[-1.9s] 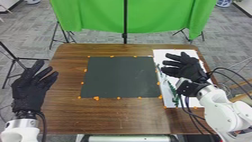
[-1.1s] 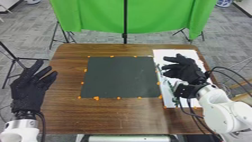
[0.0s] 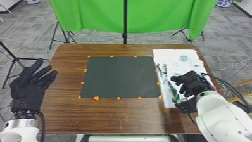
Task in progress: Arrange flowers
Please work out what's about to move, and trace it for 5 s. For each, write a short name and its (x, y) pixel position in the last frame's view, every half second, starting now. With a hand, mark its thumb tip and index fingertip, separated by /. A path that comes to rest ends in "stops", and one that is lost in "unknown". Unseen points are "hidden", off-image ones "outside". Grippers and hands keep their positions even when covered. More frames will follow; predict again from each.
dark green leafy sprig: (173, 93) (173, 93) (173, 93) (173, 93) (173, 93) (173, 93) (174, 93) (176, 91) (179, 84) hidden hidden
left black-gloved robot hand: (47, 84)/(56, 72) (46, 84)/(55, 72) (45, 84)/(53, 71) (45, 84)/(54, 72) (46, 84)/(54, 73) (46, 84)/(55, 73) (46, 84)/(55, 73) (45, 84)/(54, 72) (43, 83)/(52, 70) (46, 75)/(55, 62) (50, 65)/(60, 53)
right black-gloved robot hand: (181, 92)/(171, 78) (182, 96)/(172, 88) (181, 101)/(171, 96) (179, 103)/(171, 99) (177, 104)/(170, 100) (176, 102)/(170, 99) (176, 102)/(171, 99) (178, 99)/(173, 96) (180, 93)/(175, 88) (158, 85)/(153, 81) (130, 77)/(125, 74)

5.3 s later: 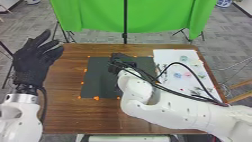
dark green leafy sprig: hidden (111, 68) (106, 80) (104, 86) (103, 88) stops
left black-gloved robot hand: (53, 60)/(62, 48) (64, 48)/(75, 35) (70, 45)/(82, 33) (71, 46)/(84, 34) (69, 47)/(82, 35) (55, 53)/(67, 39) (41, 66)/(53, 51) (36, 77)/(47, 62) (35, 78)/(46, 63) (34, 80)/(46, 64) (34, 80)/(46, 64)
right black-gloved robot hand: (115, 73)/(110, 70) (111, 76)/(106, 72) (109, 86)/(104, 82) (108, 91)/(102, 86) (107, 91)/(97, 86) (106, 90)/(92, 83) (118, 85)/(106, 76) (158, 76)/(146, 67) (192, 81)/(181, 73) (206, 91)/(195, 85) (212, 102)/(202, 97)

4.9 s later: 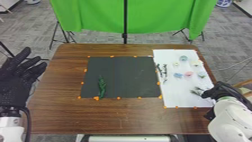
branching yellow-green sprig: (204, 95) (204, 95) (202, 94) (202, 90) (201, 85) (194, 79) (158, 71) (122, 64) (114, 74) (114, 79) (114, 81)
left black-gloved robot hand: (33, 80)/(45, 64) (35, 80)/(47, 64) (37, 80)/(48, 64) (36, 80)/(48, 64) (36, 80)/(48, 64) (36, 80)/(48, 64) (37, 77)/(49, 61) (38, 74)/(50, 58) (45, 65)/(56, 50) (50, 60)/(62, 46) (53, 59)/(64, 45)
right black-gloved robot hand: (213, 101)/(202, 96) (211, 105)/(202, 103) (208, 103)/(202, 99) (209, 98)/(203, 94) (209, 94)/(204, 90) (203, 87)/(198, 83) (168, 78)/(162, 73) (132, 68)/(127, 64) (123, 78)/(118, 74) (123, 83)/(117, 79) (122, 86)/(116, 82)

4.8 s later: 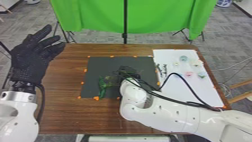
left black-gloved robot hand: (52, 59)/(64, 45) (53, 59)/(65, 46) (52, 60)/(64, 47) (51, 61)/(62, 47) (49, 63)/(61, 49) (49, 65)/(60, 52) (45, 70)/(56, 57) (46, 71)/(56, 59) (47, 71)/(58, 58) stops
right black-gloved robot hand: (122, 86)/(117, 82) (122, 87)/(116, 83) (121, 88)/(114, 84) (119, 92)/(111, 88) (120, 90)/(110, 85) (123, 82)/(113, 74) (147, 68)/(137, 60) (162, 75)/(154, 69) (164, 77)/(157, 73) (165, 78)/(159, 75) (164, 77)/(159, 73)

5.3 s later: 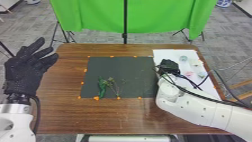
short dark sprig: (160, 71) (162, 67) (164, 63) (155, 69) (144, 78) (138, 83) (133, 86) (132, 86) (131, 86) (130, 86) (128, 86)
long thin dark sprig: hidden hidden (167, 62) hidden hidden hidden (139, 88) (138, 88) stops
left black-gloved robot hand: (47, 69)/(57, 56) (47, 70)/(57, 57) (47, 71)/(57, 57) (44, 72)/(55, 59) (42, 74)/(53, 60) stops
right black-gloved robot hand: (164, 77)/(159, 73) (166, 72)/(161, 68) (167, 68)/(163, 63) (159, 74)/(155, 70) (149, 83)/(144, 79) (143, 88)/(138, 84) (139, 93)/(134, 89) (139, 92)/(134, 88) (139, 92)/(133, 88) (139, 91)/(133, 86) (141, 89)/(132, 84)

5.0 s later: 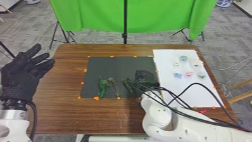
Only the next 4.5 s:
right black-gloved robot hand: (141, 89)/(132, 84) (138, 86)/(128, 78) (134, 91)/(126, 85) (135, 92)/(127, 87) (136, 92)/(128, 86) (137, 90)/(129, 84) (138, 89)/(130, 82) (140, 84)/(131, 77) (159, 75)/(150, 68) (175, 74)/(167, 69)

